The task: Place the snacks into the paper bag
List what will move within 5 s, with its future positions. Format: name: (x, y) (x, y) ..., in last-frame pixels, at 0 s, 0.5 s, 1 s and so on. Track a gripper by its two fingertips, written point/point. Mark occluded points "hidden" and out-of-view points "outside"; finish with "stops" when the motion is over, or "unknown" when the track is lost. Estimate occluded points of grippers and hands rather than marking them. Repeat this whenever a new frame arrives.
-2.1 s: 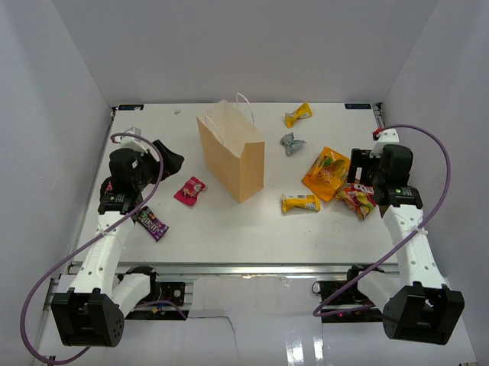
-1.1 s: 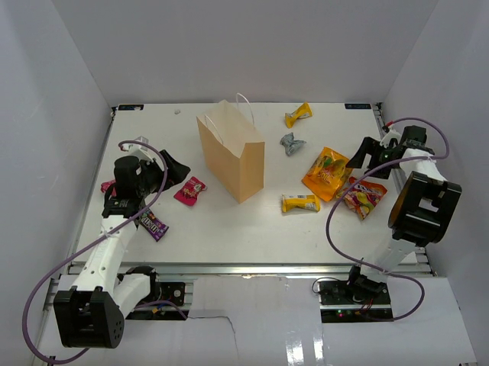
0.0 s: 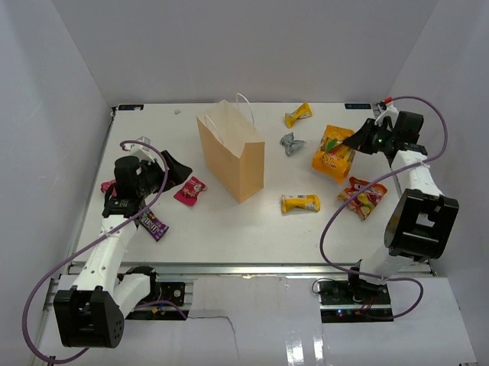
large orange snack pouch: (334, 153) (293, 84) (244, 67) (222, 103) (233, 131) (237, 156) hidden (237, 156) stops
flat red snack packet: (190, 191) (190, 191) (190, 191) (190, 191) (190, 191) (190, 191) (187, 192) (183, 191) (181, 145) (208, 95) (230, 120)
robot's left gripper: (172, 176)/(190, 169) (172, 176)/(191, 169) (171, 175)/(189, 168) (169, 177)/(188, 171) (158, 188)/(176, 174) (174, 191)/(193, 184) (186, 188)/(204, 191) (187, 191)/(190, 191) (181, 141)/(185, 141) (216, 85)/(219, 85) (221, 99)/(235, 98)
robot's right gripper: (344, 141)/(345, 141) (318, 74)/(319, 73) (231, 62)/(232, 61) (227, 83)/(228, 83) (229, 111)/(239, 104) (238, 112)/(253, 85) (295, 162)/(309, 144) (304, 170)/(319, 154) (307, 183)/(322, 167) (308, 189)/(322, 173) (308, 197)/(321, 179)

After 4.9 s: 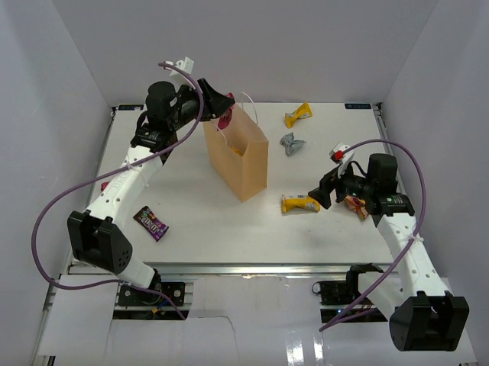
flat red snack packet: (226, 112) (239, 141) (240, 146) (241, 149) (241, 149) (241, 149) hidden hidden hidden hidden hidden
yellow snack bar: (300, 204) (300, 204) (300, 204) (297, 198) (276, 165) (256, 132) (242, 130) (239, 141) (237, 146) stops
purple and brown candy packet: (151, 223) (151, 223) (151, 223) (151, 223) (151, 223) (151, 223) (151, 223) (151, 223) (156, 216) (167, 186) (184, 145)
robot's left gripper: (225, 101)/(234, 100) (195, 101)/(217, 99) (160, 184)/(183, 174) (160, 210)/(179, 194) (160, 224)/(177, 205) (160, 228)/(177, 209) (154, 234)/(170, 214) (145, 237)/(160, 218) (151, 225)/(161, 214) (162, 208)/(164, 206) (187, 151)/(189, 151)
robot's right gripper: (308, 192)/(323, 176) (307, 217)/(309, 191) (296, 214)/(295, 190) (295, 206)/(295, 198) (288, 174)/(288, 171) (255, 131)/(256, 129) (230, 119)/(237, 113) (231, 123)/(251, 104) (278, 154)/(292, 133) (299, 164)/(314, 146) (304, 170)/(320, 154)

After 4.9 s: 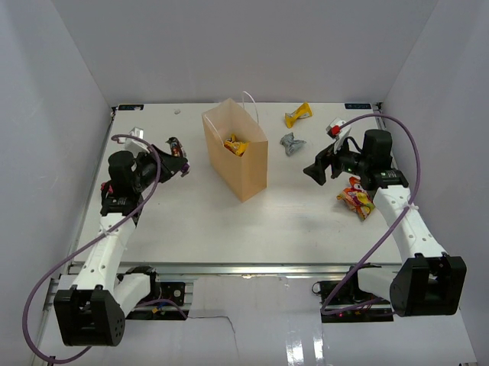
purple and brown candy packet: (179, 156) (203, 103) (222, 105) (235, 136) (239, 144) stops
red and yellow candy bag: (361, 197) (361, 197) (361, 197) (361, 197) (361, 197) (361, 197) (361, 199) (338, 170) (281, 125) (232, 104) (231, 128)
robot's left gripper: (184, 160)/(186, 159) (204, 107)/(205, 107) (227, 110)/(230, 110) (225, 112)/(235, 110) (211, 101)/(231, 99) (154, 148)/(180, 140) (159, 186)/(181, 174) (171, 208)/(191, 196) stops
robot's right gripper: (304, 169)/(319, 153) (304, 170)/(320, 154) (309, 171)/(326, 157) (310, 171)/(328, 158) (325, 170)/(348, 165) (339, 205)/(359, 192) (349, 202)/(355, 195) (331, 185)/(334, 183) (289, 112)/(291, 108) (226, 102)/(226, 98) (226, 116)/(226, 108)

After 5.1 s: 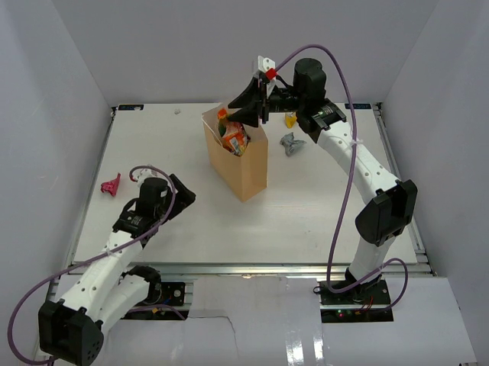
red and yellow candy bag: (232, 135) (232, 150) stops
crumpled pink-red snack packet: (111, 185) (111, 185) hidden hidden hidden (147, 136) (169, 130) (196, 135) (223, 141) (228, 142) (228, 142)
robot's left gripper: (174, 208)/(193, 194) (142, 181)/(162, 165) (106, 171)/(130, 171) (103, 179)/(124, 180) (116, 183)/(116, 183) (145, 145)/(145, 145) (191, 95)/(191, 95) (218, 110)/(221, 105) (209, 99)/(218, 93) (160, 159)/(182, 151) (159, 180)/(181, 171)
robot's right gripper: (227, 117)/(227, 106) (239, 115)/(242, 96) (306, 164)/(316, 148) (317, 172)/(327, 156) (319, 169)/(330, 155) (321, 167)/(333, 152) (323, 166)/(335, 151) (321, 158)/(335, 146) (295, 136)/(311, 140) (286, 140)/(301, 147) (284, 143)/(295, 150)

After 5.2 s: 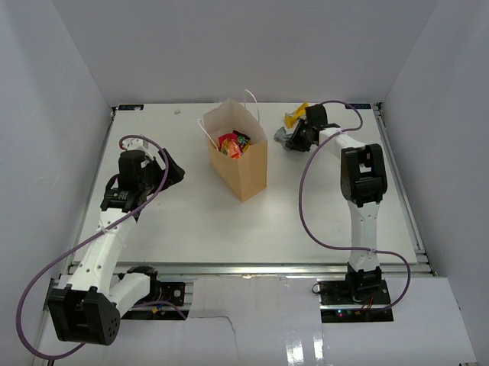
crumpled pink-red snack packet: (228, 142) (228, 142) (228, 142) (228, 142) (220, 141) (216, 138) stops
silver foil snack packet: (285, 139) (299, 140) (288, 99) (240, 93) (219, 131) (228, 136) stops
twisted yellow snack packet: (298, 114) (298, 114) (298, 114) (298, 114) hidden (298, 114) (298, 114) (298, 114) (297, 115) (297, 114) (293, 89)
robot's left gripper: (162, 180)/(183, 171) (165, 182)/(186, 173) (169, 181)/(189, 173) (170, 183)/(190, 174) (170, 187)/(189, 179) (170, 188)/(189, 179) (171, 192)/(190, 183) (173, 198)/(191, 188) (173, 199)/(192, 188) (173, 200)/(191, 188) (175, 192)/(193, 182)
robot's right gripper: (288, 145)/(292, 148) (301, 146)/(301, 146) (296, 111)/(296, 110) (249, 104)/(250, 104) (237, 123)/(243, 113) (270, 94)/(282, 84) (281, 119)/(299, 124) (289, 110)/(303, 123) (287, 109)/(297, 122) (290, 116)/(293, 120) (299, 97)/(302, 96)

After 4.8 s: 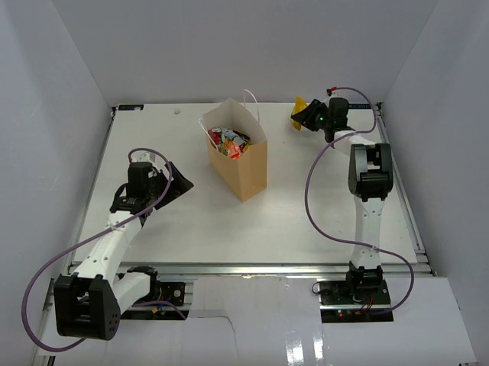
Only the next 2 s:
twisted yellow snack packet: (299, 114) (281, 72) (224, 98) (237, 137) (242, 146)
robot's left gripper: (173, 196)/(192, 184) (177, 188)/(195, 179) (176, 187)/(195, 179) (174, 188)/(192, 180) (156, 162)/(178, 156)
robot's right gripper: (293, 116)/(297, 119) (278, 82)/(281, 75) (230, 114)/(233, 106) (233, 127)/(244, 110) (308, 115)/(332, 104)

